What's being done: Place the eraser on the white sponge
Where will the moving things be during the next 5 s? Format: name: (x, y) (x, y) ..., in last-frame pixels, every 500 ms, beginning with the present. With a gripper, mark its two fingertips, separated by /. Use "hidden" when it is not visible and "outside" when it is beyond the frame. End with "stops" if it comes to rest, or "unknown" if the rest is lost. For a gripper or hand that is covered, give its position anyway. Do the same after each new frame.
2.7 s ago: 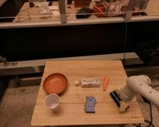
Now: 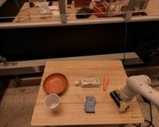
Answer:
black eraser with white stripes: (120, 101) (120, 101) (120, 101) (120, 101) (120, 101) (120, 101) (120, 101) (120, 101) (120, 101) (118, 101) (116, 101)
robot's right gripper: (121, 112)/(115, 95) (121, 112)/(115, 95) (121, 112)/(115, 95) (120, 110)/(116, 97) (121, 112)/(115, 95) (121, 112)/(115, 94) (124, 109)/(117, 89) (124, 109)/(119, 89) (121, 110)/(120, 92) (124, 110)/(125, 94) (124, 107)/(124, 98)

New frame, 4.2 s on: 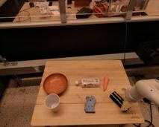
black eraser with white stripes: (120, 101) (117, 101) (115, 101) (112, 101) (109, 101) (107, 101) (104, 101) (101, 100) (99, 100) (96, 100) (94, 100)
robot's right gripper: (123, 110)/(123, 93) (124, 110)/(126, 94) (124, 105)/(124, 99) (123, 101)/(123, 100) (121, 98)/(121, 96) (119, 95)/(119, 93) (116, 93)/(115, 91) (111, 94)/(111, 92) (106, 96)/(106, 94) (104, 98)/(103, 96) (102, 99)/(102, 97)

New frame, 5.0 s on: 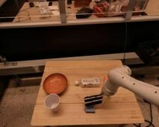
black eraser with white stripes: (94, 100) (93, 101) (93, 102) (93, 103) (93, 104) (93, 105) (92, 105) (92, 104) stops
robot's right gripper: (102, 99)/(102, 97) (101, 100)/(101, 98) (101, 101)/(100, 99) (101, 101)/(100, 99) (101, 103)/(100, 100) (101, 104)/(100, 101) (101, 105)/(100, 101) (100, 109)/(95, 94) (101, 110)/(96, 93) stops

